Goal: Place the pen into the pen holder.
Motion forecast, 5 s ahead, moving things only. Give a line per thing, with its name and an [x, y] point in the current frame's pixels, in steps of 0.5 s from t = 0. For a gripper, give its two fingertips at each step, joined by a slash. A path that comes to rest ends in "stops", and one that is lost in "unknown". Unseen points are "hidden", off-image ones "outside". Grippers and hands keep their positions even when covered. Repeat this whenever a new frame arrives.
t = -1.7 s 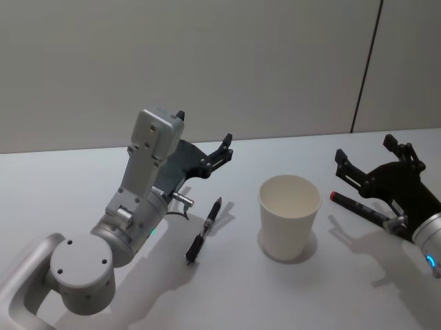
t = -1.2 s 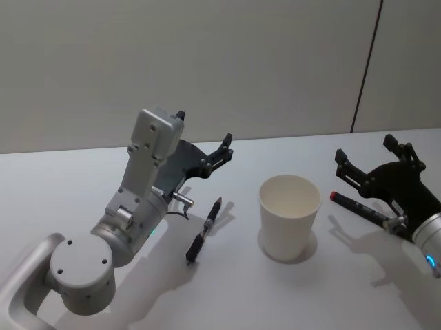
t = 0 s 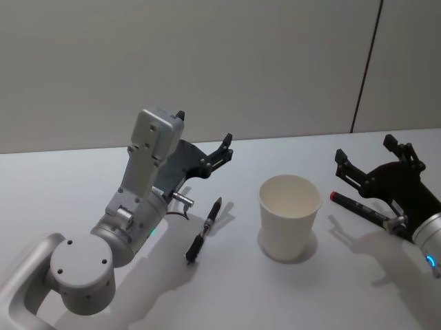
robot's right gripper: [339, 153]/[386, 138] [339, 153]/[386, 138] [339, 152]/[385, 138] [339, 155]/[383, 141] [340, 162]/[378, 146] [335, 181]/[368, 161] [326, 195]/[355, 174] [327, 199]/[354, 178] [329, 205]/[355, 182] [330, 210]/[356, 187] [332, 210]/[352, 192]

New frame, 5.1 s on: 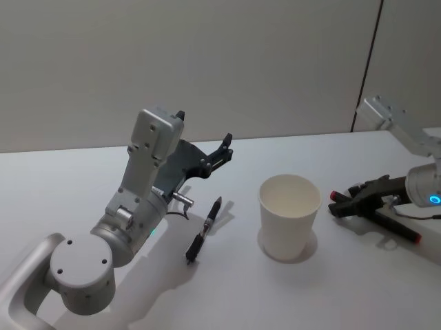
black marker with red ends: [376, 217] [373, 221] [373, 221] [370, 215] [366, 191] [365, 164] [365, 137] [339, 118] [304, 102] [275, 106] [265, 129]
robot's right gripper: [333, 209]/[351, 193] [341, 203]/[346, 199] [341, 203]/[346, 199] [339, 198]/[344, 194] [336, 170]/[342, 166] [339, 124]/[346, 119] [342, 101]/[349, 97] [321, 92]/[328, 87] [279, 68]/[286, 62] [241, 67]/[248, 60] [239, 99]/[245, 92]

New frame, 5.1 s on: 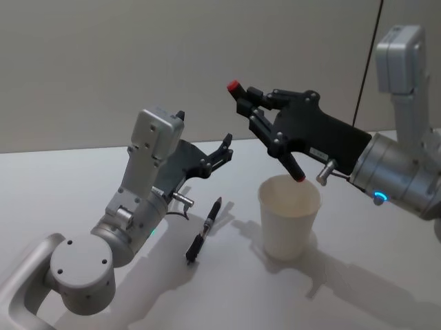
black marker with red ends: [267, 132] [270, 142] [268, 157] [268, 167] [274, 175] [277, 196] [278, 201] stops
robot's left gripper: [183, 116]/[227, 138] [183, 116]/[227, 138] [183, 116]/[227, 138] [183, 116]/[227, 138] [183, 116]/[227, 138] [183, 116]/[227, 138] [183, 116]/[227, 138] [183, 116]/[227, 138] [183, 116]/[227, 138] [183, 116]/[227, 138] [188, 126]/[232, 149]
robot's right gripper: [241, 102]/[248, 95] [245, 114]/[252, 107] [242, 130]/[248, 123] [241, 140]/[247, 134] [247, 148]/[254, 142] [250, 152]/[258, 144] [242, 159]/[265, 136] [252, 152]/[287, 116] [299, 135]/[338, 106] [338, 154]/[379, 137] [371, 186]/[412, 178]

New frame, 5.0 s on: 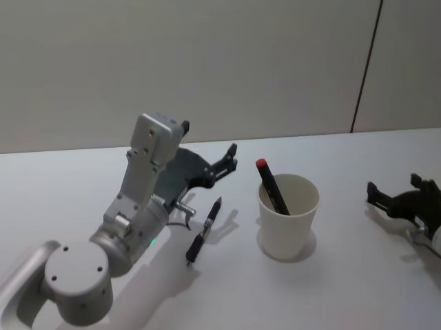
robot's left gripper: [188, 126]/[232, 149] [180, 158]/[226, 177] [177, 170]/[222, 188] [182, 174]/[227, 191] [188, 190]/[232, 208] [188, 227]/[231, 248] [186, 224]/[229, 248] [199, 180]/[239, 208] [209, 163]/[248, 193] [199, 171]/[238, 199] [191, 188]/[232, 212]
robot's right gripper: [371, 186]/[412, 178] [381, 198]/[422, 192] [382, 192]/[424, 186] [375, 148]/[418, 139] [365, 87]/[409, 73] [358, 52]/[403, 34] [355, 40]/[401, 21] [355, 37]/[401, 18] stops

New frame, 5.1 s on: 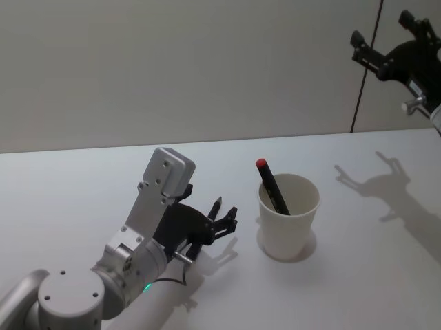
robot's left gripper: [191, 190]/[232, 213] [189, 202]/[231, 222] [188, 213]/[230, 233] [187, 221]/[230, 241] [187, 224]/[230, 243] [189, 227]/[231, 249] [189, 230]/[230, 253] [183, 231]/[225, 253] [181, 231]/[223, 252] [184, 234]/[226, 254] [188, 237]/[229, 257]

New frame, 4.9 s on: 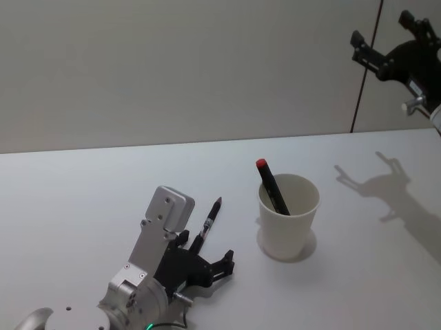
black ballpoint pen: [204, 231] [206, 231] [210, 231] [217, 232] [223, 232] stops
robot's left gripper: [187, 236]/[229, 257] [192, 239]/[229, 257] [201, 244]/[220, 253] [206, 247]/[214, 251] [206, 247]/[214, 251] [206, 247]/[214, 250] [204, 230]/[211, 234] [196, 221]/[204, 224] [187, 216]/[209, 225] [177, 212]/[217, 229] [180, 213]/[223, 233]

